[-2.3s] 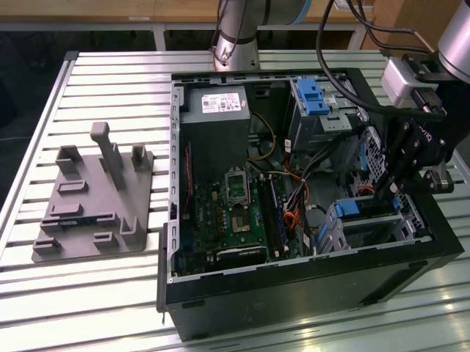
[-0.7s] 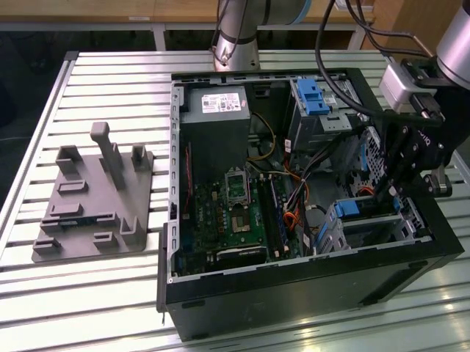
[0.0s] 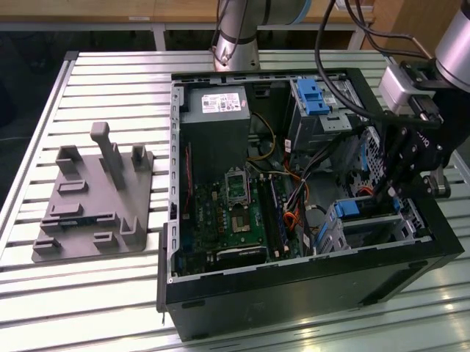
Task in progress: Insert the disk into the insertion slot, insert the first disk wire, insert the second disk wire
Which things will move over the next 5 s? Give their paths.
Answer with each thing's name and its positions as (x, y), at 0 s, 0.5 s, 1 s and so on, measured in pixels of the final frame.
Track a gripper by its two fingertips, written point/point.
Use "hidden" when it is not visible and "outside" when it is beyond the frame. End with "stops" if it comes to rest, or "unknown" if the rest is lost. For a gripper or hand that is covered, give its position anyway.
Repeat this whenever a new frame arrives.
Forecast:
gripper: (390, 176)/(392, 179) (389, 178)/(392, 181) (388, 173)/(395, 182) (391, 158)/(405, 176) (397, 147)/(412, 166) (400, 141)/(415, 160) (400, 141)/(415, 160) (400, 141)/(415, 160) (398, 138)/(413, 157) (393, 133)/(409, 151) (390, 131)/(407, 147)

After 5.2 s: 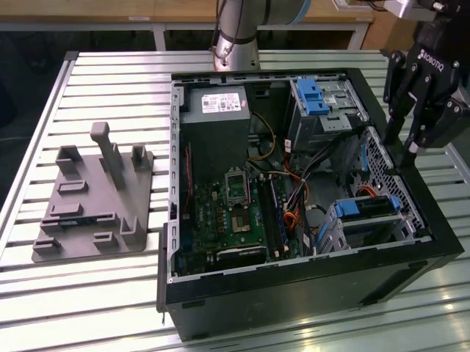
gripper: (391, 132)/(408, 147) (394, 135)/(412, 147) (389, 133)/(407, 144) (379, 133)/(395, 144) (374, 136)/(390, 146) (370, 138)/(386, 148) (370, 140)/(388, 150) (361, 146)/(378, 155) (360, 148)/(378, 158) stops

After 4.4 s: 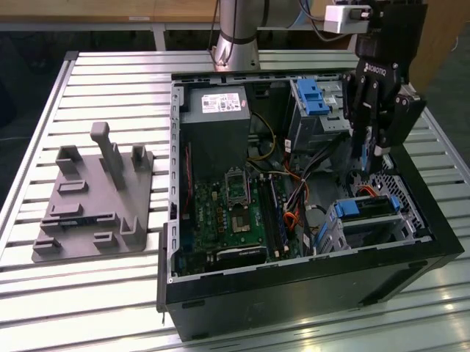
gripper: (359, 150)/(377, 159) (359, 151)/(376, 160) (360, 152)/(377, 162) (360, 153)/(376, 162) (360, 154)/(376, 163) (359, 155)/(375, 164) (359, 156)/(375, 165) (359, 157)/(375, 166) (360, 158)/(376, 167) (362, 160)/(374, 167) (365, 162)/(371, 165)

